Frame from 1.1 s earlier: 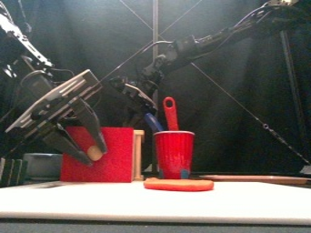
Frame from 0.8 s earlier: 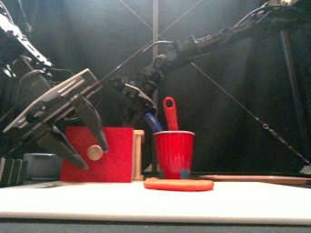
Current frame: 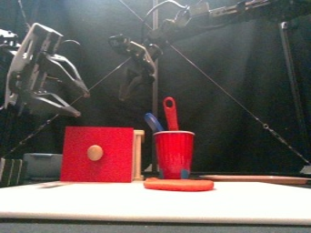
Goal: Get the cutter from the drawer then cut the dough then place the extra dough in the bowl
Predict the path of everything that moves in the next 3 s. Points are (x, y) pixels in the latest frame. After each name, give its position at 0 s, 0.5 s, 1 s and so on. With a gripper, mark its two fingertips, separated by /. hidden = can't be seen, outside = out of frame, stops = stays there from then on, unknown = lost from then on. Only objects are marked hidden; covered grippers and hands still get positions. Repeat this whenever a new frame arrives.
round metal cutter with handle: hidden hidden hidden hidden (100, 132) (119, 102) (190, 106)
left gripper: (89, 95)/(79, 115) (71, 83)/(69, 102) (68, 82)/(67, 101) (68, 85)/(67, 103) (69, 86)/(67, 104) (69, 87)/(67, 105) (74, 81)/(72, 99)
right gripper: (120, 96)/(122, 100) (107, 95)/(114, 103) (101, 121)/(109, 127) (105, 134)/(110, 138) (104, 119)/(107, 122) (122, 86)/(125, 89) (188, 87)/(192, 89)

